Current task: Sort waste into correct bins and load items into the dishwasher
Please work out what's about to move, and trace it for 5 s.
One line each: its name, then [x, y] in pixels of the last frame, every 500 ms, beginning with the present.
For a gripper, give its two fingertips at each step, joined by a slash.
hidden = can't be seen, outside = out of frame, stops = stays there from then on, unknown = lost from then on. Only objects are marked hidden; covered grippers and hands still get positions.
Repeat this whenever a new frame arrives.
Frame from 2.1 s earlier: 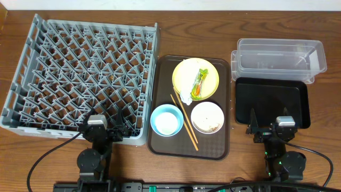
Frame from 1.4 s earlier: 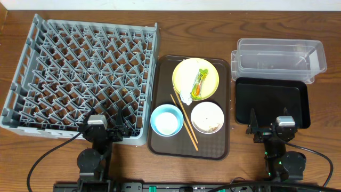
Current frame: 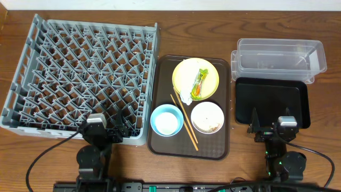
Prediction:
green and yellow snack wrapper: [199, 84] [199, 84] [199, 84] [199, 84] [199, 84] [199, 84] [199, 84] [214, 68] [248, 59] [264, 62] [263, 64]
robot's left gripper: [96, 110]/[121, 109] [92, 104]/[118, 102] stops
robot's right gripper: [255, 108]/[285, 109] [256, 106]/[286, 108] [255, 83]/[285, 83] [240, 79]/[267, 77] [210, 66]/[235, 61] [194, 73]/[214, 73] [197, 83]/[206, 84] [209, 77]/[209, 77] [270, 46]/[270, 46] [259, 34]/[277, 45] [195, 60]/[216, 61]

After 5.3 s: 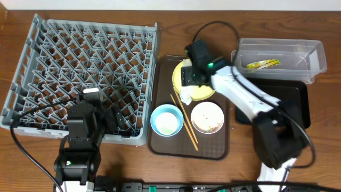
white paper napkin: [188, 83] [188, 83] [194, 81] [235, 64] [264, 58] [266, 64] [269, 69] stops
robot's right gripper: [185, 79]/[201, 79] [190, 83]/[196, 83] [194, 85]/[194, 85] [254, 44]/[254, 44] [271, 37]/[285, 56] [239, 64]/[263, 70] [197, 111]/[217, 103] [189, 129]/[200, 122] [191, 128]/[198, 123] [191, 127]/[196, 124] [193, 129]/[195, 127]

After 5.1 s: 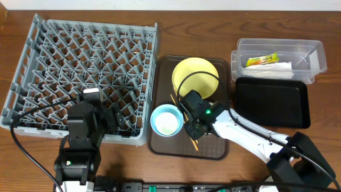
pale pink bowl: [207, 117] [211, 111] [230, 98] [241, 97] [246, 102] [259, 103] [268, 99] [270, 100] [283, 91] [280, 92] [268, 87]
leftover rice: hidden hidden hidden hidden [250, 110] [262, 112] [271, 114] [270, 114] [271, 112] stops
robot's right gripper: [193, 128]/[195, 127] [198, 122]/[198, 122] [215, 95]/[215, 95] [240, 90]/[240, 90] [241, 97]/[241, 97] [256, 97]/[256, 97] [270, 92]/[270, 92] [275, 93]/[275, 93] [290, 85]/[290, 85] [288, 84]/[288, 84] [274, 80]/[274, 80]

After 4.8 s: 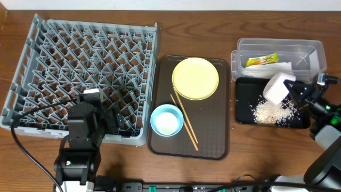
pale pink bowl: [279, 89] [247, 83] [216, 65] [203, 58] hidden hidden hidden hidden hidden hidden [194, 75]
white cup: [167, 123] [167, 123] [167, 123] [167, 123] [167, 123] [167, 123] [167, 123] [167, 120] [170, 110] [172, 99] [173, 89]
robot's left gripper: [93, 106]/[118, 103] [93, 106]/[118, 103] [93, 106]/[118, 103] [93, 106]/[118, 103] [93, 106]/[118, 103] [93, 106]/[118, 103] [93, 106]/[118, 103] [93, 106]/[118, 103] [93, 106]/[118, 103] [93, 106]/[118, 104] [112, 90]/[136, 94]
robot's right gripper: [284, 81]/[284, 81] [251, 77]/[251, 77] [217, 56]/[217, 56] [195, 50]/[195, 50] [188, 65]/[188, 65] [184, 83]/[185, 82] [177, 92]/[189, 84] [172, 112]/[180, 106] [172, 120]/[176, 118] [177, 117]/[177, 117] [189, 75]/[189, 75]

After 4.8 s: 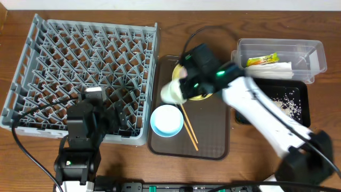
white cup: [174, 92] [172, 85] [166, 86] [159, 95] [158, 96] [156, 95] [154, 94] [129, 89] hidden hidden hidden
robot's left gripper: [99, 101]/[124, 100] [135, 81]/[153, 93] [153, 83]/[163, 107] [157, 88]/[163, 111] [158, 90]/[163, 112] [158, 92]/[162, 111] [153, 88]/[159, 105] [123, 85]/[137, 88] [95, 100]/[113, 96] [94, 107]/[111, 102] [91, 109]/[115, 102]
robot's right gripper: [183, 88]/[183, 88] [180, 75]/[180, 75] [170, 84]/[170, 84] [159, 94]/[159, 94] [157, 96]/[157, 96] [157, 98]/[157, 97] [165, 97]/[169, 95] [209, 87]/[220, 88] [249, 89]/[263, 90] [249, 89]/[263, 90] [247, 90]/[266, 92]

